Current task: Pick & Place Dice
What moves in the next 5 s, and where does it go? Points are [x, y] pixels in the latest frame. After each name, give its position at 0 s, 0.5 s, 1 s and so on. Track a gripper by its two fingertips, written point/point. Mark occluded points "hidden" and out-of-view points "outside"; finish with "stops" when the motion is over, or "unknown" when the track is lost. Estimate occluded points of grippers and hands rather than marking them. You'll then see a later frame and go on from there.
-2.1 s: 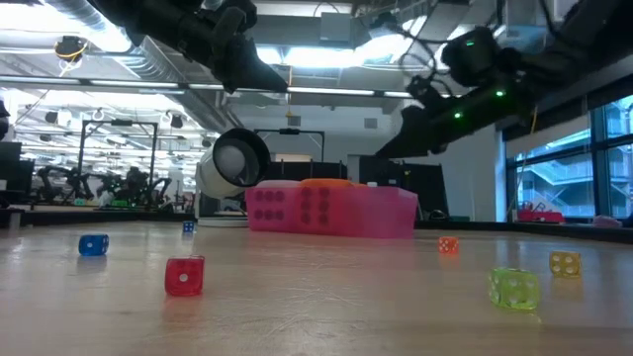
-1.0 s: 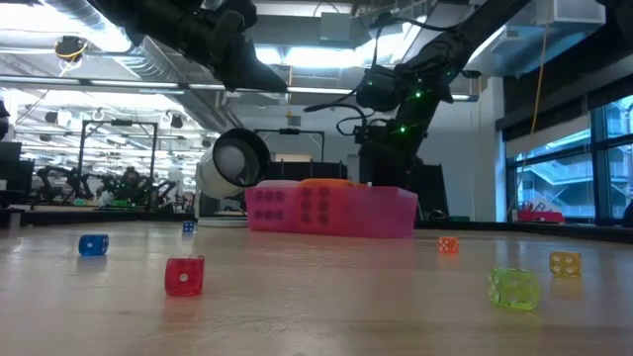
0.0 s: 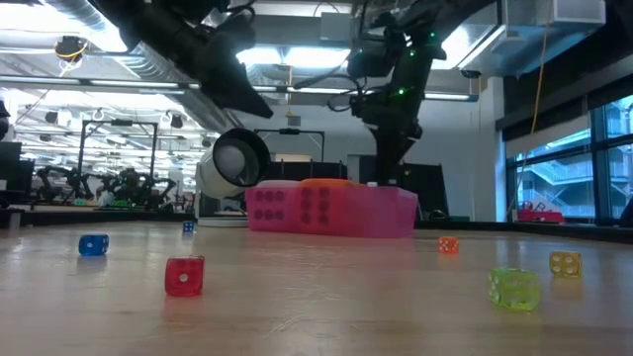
small blue die: [188, 226] [188, 226] [189, 226] [191, 226] [195, 226] [223, 226] [226, 227] [226, 227] [228, 227] [238, 226] [296, 192]
robot's left gripper: [271, 115]/[271, 115] [252, 135]/[252, 135] [210, 164]/[212, 165] [193, 209]/[195, 212] [194, 221]/[196, 224] [197, 214]/[199, 216] [230, 206]/[234, 207] [224, 220]/[234, 224] [226, 226]/[232, 229] [231, 226]/[234, 227] [311, 178]/[313, 178]
robot's right gripper: [380, 174]/[386, 173] [404, 151]/[410, 152] [389, 124]/[394, 126] stops

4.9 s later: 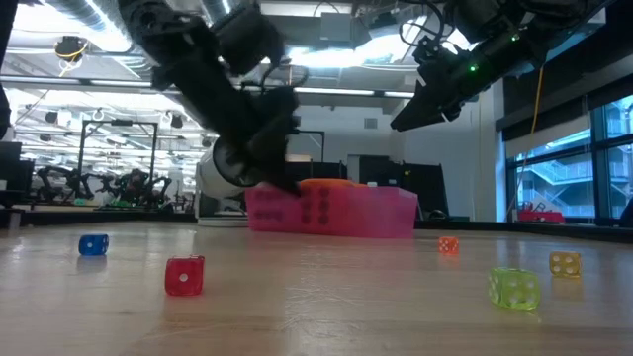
robot's left gripper: [292, 195]/[294, 196] [366, 150]/[368, 150] [372, 187]/[374, 187] [371, 189]/[373, 190] [370, 189]/[373, 191] [369, 189]/[374, 192] [371, 188]/[375, 191] [352, 141]/[354, 142] [323, 118]/[324, 118] [278, 117]/[278, 116] [271, 120]/[271, 119]
robot's right gripper: [391, 127]/[396, 130] [391, 127]/[396, 130] [393, 130]/[399, 134] [394, 131]/[400, 134] [395, 133]/[401, 136] [403, 143]/[407, 145] [397, 173]/[398, 174] [399, 173]/[400, 173] [396, 167]/[397, 169] [410, 120]/[402, 130] [447, 171]/[433, 175]

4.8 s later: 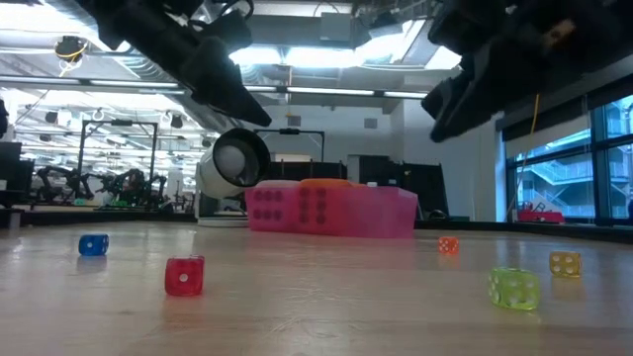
orange die: [448, 244] [448, 244] [448, 244] [447, 244] [445, 244] [382, 198] hidden hidden hidden hidden hidden
robot's left gripper: [269, 122]/[269, 121] [274, 115]/[274, 114] [274, 115]/[275, 114] [274, 116]/[274, 115] [274, 116]/[274, 115] [274, 116]/[274, 115] [273, 116]/[274, 115] [273, 117]/[273, 116] [273, 117]/[273, 116] [273, 117]/[273, 116] [273, 142]/[273, 142]
robot's right gripper: [449, 130]/[433, 141] [453, 212]/[438, 212] [458, 256]/[436, 247] [453, 256]/[439, 251] [447, 254]/[439, 251] [376, 204]/[373, 199] [358, 170]/[357, 164] [375, 198]/[373, 196] [384, 202]/[381, 199] [380, 191]/[378, 185] [359, 142]/[356, 142]

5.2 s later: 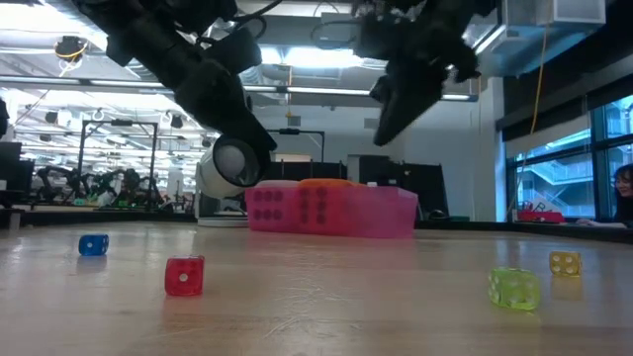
blue die: [93, 245] [93, 245] [93, 245] [92, 246] [131, 228] [197, 198] [263, 168] [322, 136] hidden hidden hidden
robot's left gripper: [275, 146]/[274, 146] [238, 166]/[229, 162] [132, 181]/[110, 173] [106, 219]/[80, 218] [89, 253]/[61, 255] [88, 254]/[78, 254] [253, 175]/[246, 178] [332, 135]/[330, 137] [375, 159]/[375, 162] [367, 182]/[368, 185] [365, 185]/[367, 191]
robot's right gripper: [383, 144]/[378, 146] [439, 201]/[424, 201] [409, 195]/[397, 194] [366, 174]/[356, 170] [357, 165]/[346, 161] [356, 164]/[346, 162] [378, 180]/[368, 179] [434, 191]/[425, 193] [421, 191]/[414, 190] stops

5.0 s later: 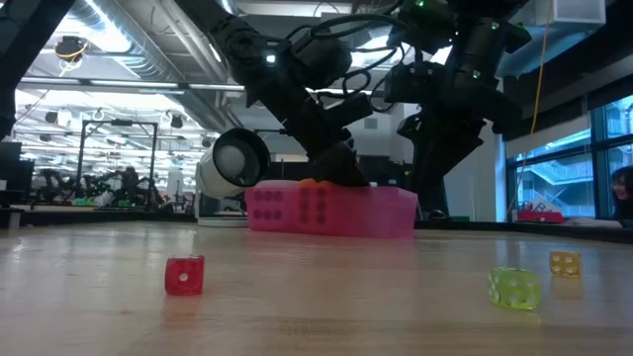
yellow die: [565, 264] [565, 264] [565, 264] [565, 264] [565, 264] [565, 264] [565, 264] [574, 265] [566, 263] [482, 239] [395, 185]
robot's left gripper: [366, 184]/[368, 191] [335, 161]/[334, 167] [274, 150]/[272, 153] [267, 144]/[263, 145] [269, 142]/[265, 144] stops
robot's right gripper: [421, 191]/[414, 190] [427, 188]/[418, 189] [452, 146]/[437, 152] [435, 105]/[421, 115] [490, 139]/[470, 151] [558, 199]/[529, 207] [590, 257]/[545, 258] [597, 274]/[549, 271] [583, 274]/[556, 272] [480, 249]/[465, 245] [383, 174]/[379, 166]

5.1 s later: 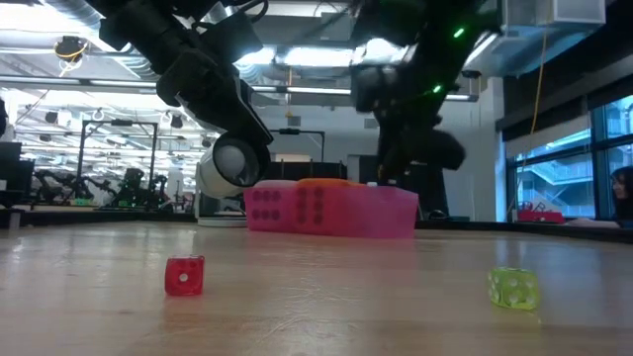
robot's left gripper: [271, 140]/[268, 141] [271, 140]/[268, 141] [271, 140]/[268, 141] [271, 140]/[268, 141] [271, 140]/[268, 141] [271, 140]/[268, 141] [271, 107]/[264, 102] [179, 93]/[147, 78] [189, 179]/[124, 169] [197, 235]/[142, 235] [192, 245]/[136, 247]
robot's right gripper: [383, 177]/[379, 169] [382, 201]/[378, 199] [383, 217]/[380, 216] [381, 217]/[377, 215] [370, 189]/[367, 189] [427, 166]/[420, 170] [477, 166]/[462, 165] [468, 183]/[458, 184] [439, 166]/[431, 168] stops

